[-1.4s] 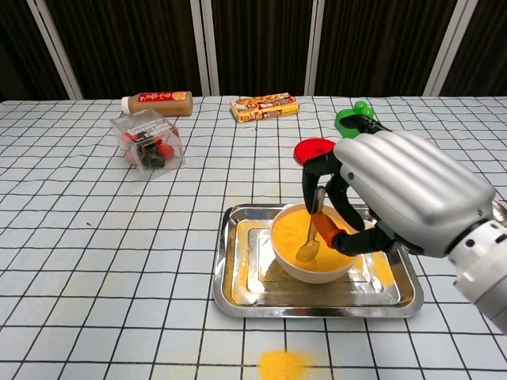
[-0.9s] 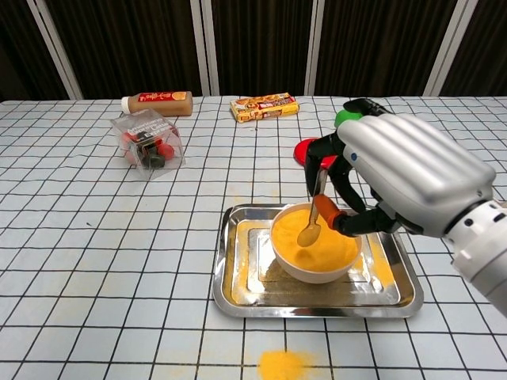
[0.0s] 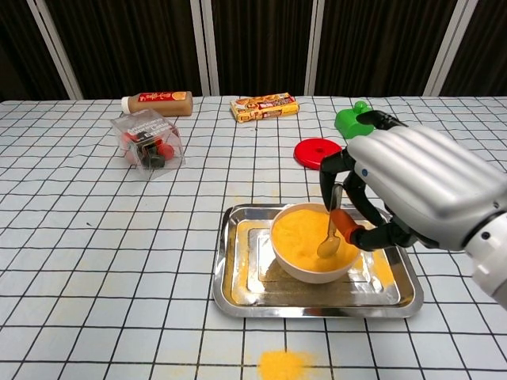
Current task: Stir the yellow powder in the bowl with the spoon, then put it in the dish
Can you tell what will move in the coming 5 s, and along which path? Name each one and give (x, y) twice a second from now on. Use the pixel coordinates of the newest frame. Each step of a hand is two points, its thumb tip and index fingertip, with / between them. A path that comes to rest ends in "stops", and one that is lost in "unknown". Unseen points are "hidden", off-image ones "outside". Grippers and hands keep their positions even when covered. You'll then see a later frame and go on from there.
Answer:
clear plastic spoon: (332, 226) (328, 230) (324, 208) (328, 203) (337, 193) (368, 150) (426, 142) (468, 158) (471, 175) (483, 182) (492, 196)
five-fingered robot hand: (335, 214)/(329, 207) (331, 222)/(326, 216) (326, 194)/(322, 188) (330, 188)/(326, 182) (339, 177)/(334, 171) (374, 133)/(370, 125) (434, 125)/(430, 119) (477, 141)/(474, 136) (481, 159)/(478, 153) (493, 165)/(490, 160) (504, 178)/(497, 165)

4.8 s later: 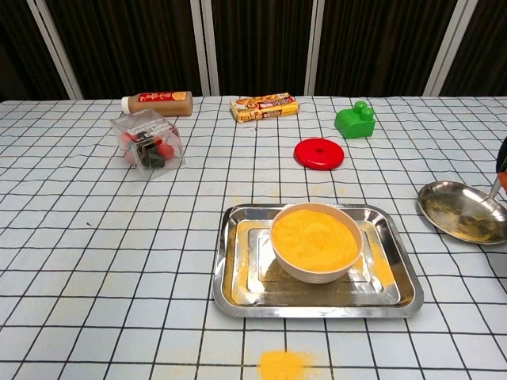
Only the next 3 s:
clear plastic spoon: (493, 193) (491, 202) (490, 212) (491, 218) (495, 221) (500, 221) (502, 222)
five-fingered robot hand: (502, 176)/(499, 170) (505, 181)/(494, 155) outside outside outside (505, 190)/(505, 159) outside

